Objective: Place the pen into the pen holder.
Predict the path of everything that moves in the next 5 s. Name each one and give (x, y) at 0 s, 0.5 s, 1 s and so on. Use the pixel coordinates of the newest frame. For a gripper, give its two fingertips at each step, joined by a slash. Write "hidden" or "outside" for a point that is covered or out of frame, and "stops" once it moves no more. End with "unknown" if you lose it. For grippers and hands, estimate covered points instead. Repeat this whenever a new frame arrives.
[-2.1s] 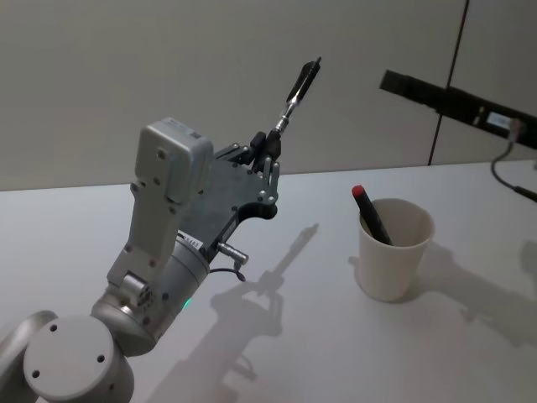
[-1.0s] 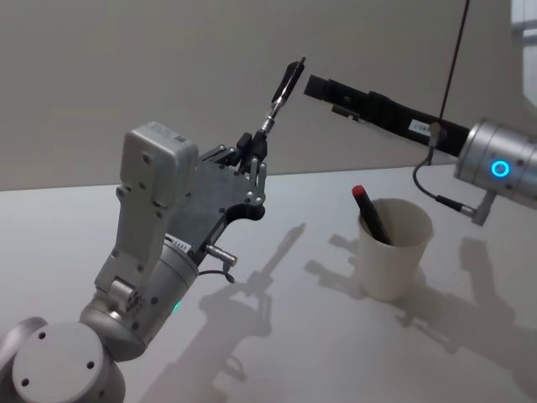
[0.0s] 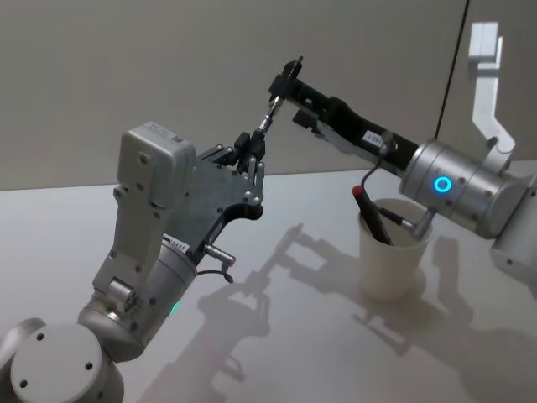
robot's left gripper: (248, 142)/(258, 146) (248, 142)/(258, 146) (248, 142)/(258, 146) (248, 142)/(258, 146) (248, 142)/(258, 147) (248, 142)/(258, 146) (248, 142)/(258, 146) (248, 142)/(258, 147) (248, 142)/(258, 147) (242, 136)/(268, 148) (228, 129)/(283, 154)
robot's right gripper: (274, 82)/(298, 110) (258, 84)/(281, 115) (249, 74)/(272, 107) (248, 69)/(271, 103) (249, 70)/(272, 103) (247, 75)/(266, 103) (252, 84)/(261, 96) (256, 89)/(260, 94) (256, 89)/(260, 94) (257, 90)/(260, 95) (264, 78)/(267, 83)

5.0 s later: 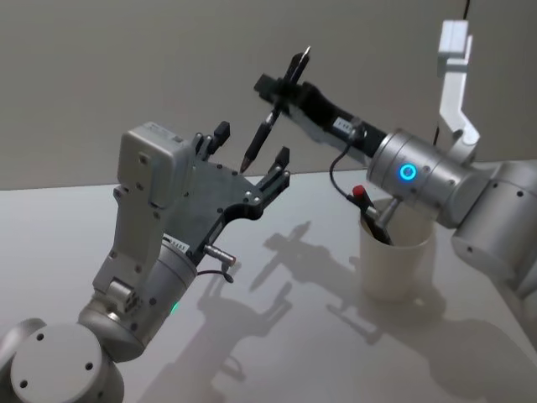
black ballpoint pen: (274, 110) (336, 51) (383, 51) (422, 62) (448, 90) (472, 119) (476, 147) (469, 154) (457, 151) (440, 149) (425, 149)
robot's right gripper: (264, 78)/(267, 83) (332, 13)/(335, 19) outside/(388, 3) (414, 24)/(420, 25) (436, 61)/(443, 60) (451, 101)/(460, 98) (455, 134)/(464, 128) (444, 140)/(453, 133) (433, 136)/(441, 129) (415, 138)/(423, 131) (400, 136)/(408, 129)

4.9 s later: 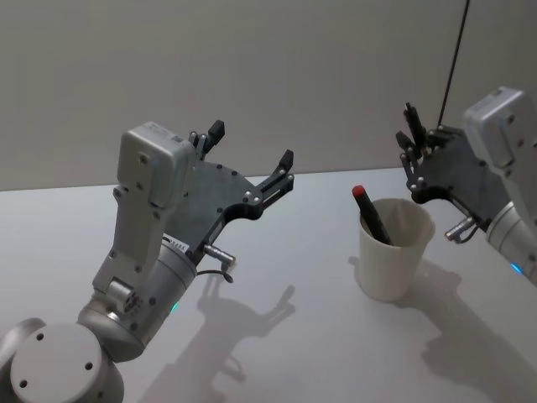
black ballpoint pen: (425, 148) (426, 156) (423, 147) (416, 148) (403, 172) (389, 196) (383, 211) (377, 226) (374, 232) stops
robot's right gripper: (401, 135)/(409, 128) (403, 144)/(411, 137) (403, 128)/(412, 122) (395, 132)/(404, 125) (383, 147)/(391, 141) (366, 152)/(390, 138) (356, 156)/(405, 127) (409, 124)/(470, 95) (495, 92)/outside outside outside

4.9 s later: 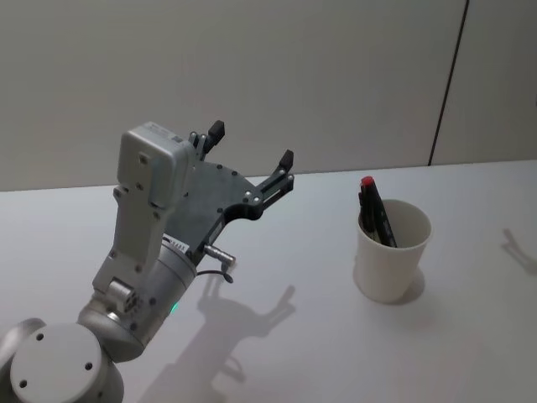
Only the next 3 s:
robot's left gripper: (223, 128)/(287, 158) (225, 134)/(285, 163) (223, 141)/(278, 168) stops
robot's right gripper: outside (508, 108)/outside (443, 162)/(504, 144) (413, 186)/(470, 169) stops

